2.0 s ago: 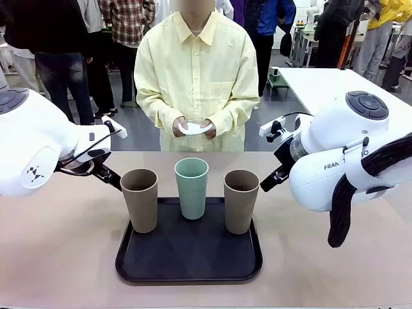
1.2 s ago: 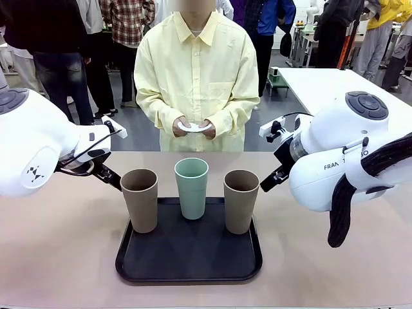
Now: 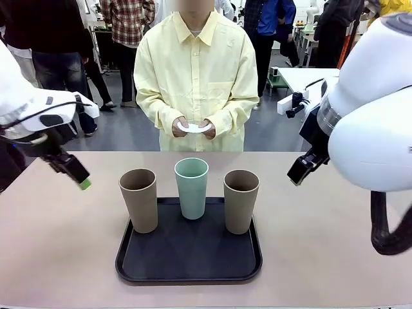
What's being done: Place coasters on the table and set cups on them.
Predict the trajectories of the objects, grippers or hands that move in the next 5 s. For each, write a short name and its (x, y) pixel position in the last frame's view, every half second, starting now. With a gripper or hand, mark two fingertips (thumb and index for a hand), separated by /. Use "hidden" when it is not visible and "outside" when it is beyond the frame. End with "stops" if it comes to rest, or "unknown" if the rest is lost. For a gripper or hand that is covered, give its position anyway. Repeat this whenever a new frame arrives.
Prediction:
white paper coaster: (194, 128) (194, 129) (195, 129) (195, 129) (195, 129) (195, 131) (211, 136) (287, 158) (310, 183) stops
hand on the left: (188, 127)/(188, 132) (188, 127)/(188, 133) (189, 128)/(189, 133) (189, 128)/(189, 133) (189, 128)/(189, 133) (187, 129)/(187, 134) (184, 129)/(186, 134) (182, 126)/(187, 132) (180, 125)/(185, 132) stops
hand on the right: (199, 127)/(200, 132) (199, 127)/(201, 133) (199, 127)/(201, 133) (199, 127)/(201, 133) (199, 127)/(202, 133) (205, 129)/(205, 135) (223, 129)/(218, 136) (291, 152)/(296, 153) (308, 178)/(317, 175) (308, 173)/(324, 171) (207, 125)/(200, 138)
robot's left gripper: (90, 185)/(67, 169) (75, 193)/(51, 176) (76, 168)/(60, 169) (27, 138)/(30, 164) (7, 143)/(7, 173) (5, 140)/(5, 170) stops
robot's right gripper: (319, 162)/(293, 180) (326, 167)/(298, 189) (336, 174)/(311, 175) (381, 177)/(375, 158) (407, 201)/(403, 180) outside/(408, 181) stops

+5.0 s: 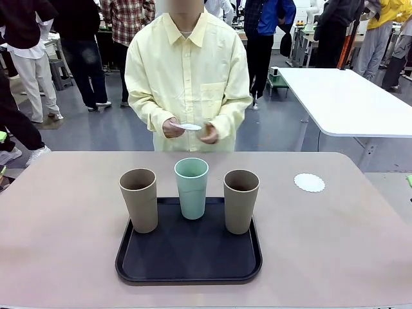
white paper coaster: (186, 126) (178, 127) (179, 127) (187, 129) (191, 129) stops
white paper coaster: (186, 126) (178, 127) (179, 127) (187, 129) (192, 129) stops
hand on the left: (178, 124)/(184, 130) (173, 126)/(177, 131) (173, 126)/(178, 131) (180, 127)/(183, 132) (185, 127)/(187, 133) stops
hand on the right: (207, 125)/(200, 138) (183, 126)/(180, 131) (185, 126)/(182, 131) (191, 127)/(191, 133) (196, 127)/(196, 133) stops
robot's right gripper: outside/(408, 183) (403, 176)/(391, 170) (342, 128)/(329, 143) (298, 152)/(290, 173) (299, 151)/(292, 172) (288, 150)/(295, 177) (281, 161)/(285, 184) (278, 175)/(282, 198) (277, 178)/(282, 200) (266, 184)/(270, 204) (258, 187)/(264, 208)

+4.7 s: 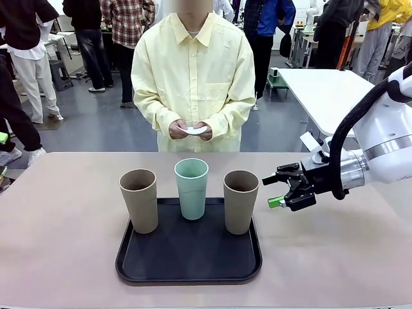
brown cup: (241, 201) (241, 201) (241, 201) (240, 201) (237, 201) (235, 201) (234, 201) (241, 195) (264, 172) (286, 146) (305, 136)
robot's right gripper: (263, 184)/(268, 204) (254, 188)/(261, 209) (248, 188)/(255, 210) (242, 191)/(250, 212) (237, 194)/(245, 215) (230, 200)/(239, 221) (225, 208)/(231, 219) (226, 207)/(231, 217) (259, 174)/(265, 191) (277, 152)/(281, 167) (292, 140)/(294, 153)

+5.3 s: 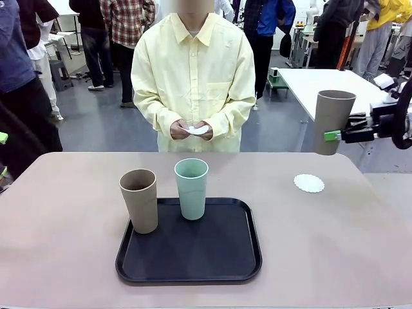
brown cup: (332, 122) (342, 117) (338, 120) (321, 135) (320, 142) (317, 149) (314, 154) (313, 159) stops
robot's right gripper: (323, 128)/(323, 137) (335, 124)/(334, 131) (331, 125)/(332, 135) (311, 139)/(317, 153) (312, 145)/(318, 155) (308, 154)/(314, 163) (305, 159)/(312, 169) (305, 164)/(311, 173) (304, 164)/(311, 175) (310, 171)/(317, 184) (321, 173)/(327, 186)

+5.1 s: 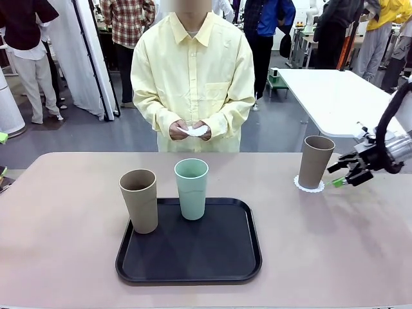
white paper coaster: (192, 131) (192, 131) (192, 131) (192, 131) (192, 131) (192, 131) (192, 131) (192, 131) (191, 132) (187, 132) (135, 148)
hand on the left: (187, 129)/(189, 134) (187, 129)/(189, 134) (188, 129)/(189, 135) (188, 129)/(189, 135) (188, 129)/(189, 135) (188, 129)/(189, 135) (188, 129)/(189, 135) (187, 131)/(188, 135) (185, 131)/(187, 136) (180, 130)/(183, 135) (130, 144)/(130, 147)
robot's right gripper: (326, 173)/(332, 185) (368, 161)/(357, 166) (367, 143)/(344, 141) (371, 129)/(341, 128) (371, 132)/(342, 130) (371, 132)/(341, 130) (404, 155)/(384, 134) outside/(409, 152) outside outside outside

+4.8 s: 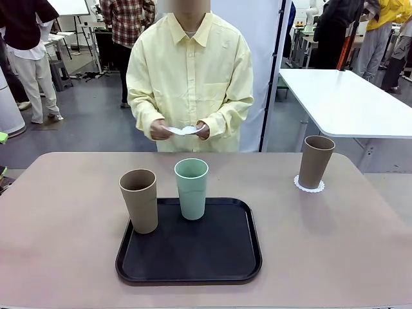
white paper coaster: (176, 131) (73, 173) (72, 182) (71, 188) stops
white paper coaster: (192, 130) (194, 120) (194, 122) (190, 125) (181, 130) (180, 131) (180, 131) (183, 131) (186, 130) (190, 129) (190, 130)
hand on the left: (169, 129)/(173, 134) (71, 167)/(65, 166) (70, 179)/(64, 175) (104, 164)/(99, 163) (173, 129)/(176, 135) (175, 132)/(176, 136) (175, 133)/(176, 136) (179, 131)/(180, 136) (182, 130)/(184, 135) (185, 128)/(188, 135) (185, 130)/(188, 135)
hand on the right: (196, 127)/(194, 133) (196, 120)/(191, 124) (195, 121)/(192, 126) (192, 124)/(190, 129) (183, 129)/(184, 133) (181, 131)/(183, 135) (181, 131)/(182, 135) (186, 130)/(186, 135) (191, 130)/(190, 134) (196, 129)/(194, 133) (195, 129)/(194, 134)
robot's left gripper: (5, 141)/(4, 171) (5, 141)/(4, 171) (5, 141)/(4, 171) (5, 141)/(4, 171) (5, 141)/(4, 171) (5, 141)/(4, 172) (30, 140)/(27, 150) (45, 162)/(50, 150) (49, 166)/(53, 152) (51, 166)/(57, 150) (80, 169)/(89, 148)

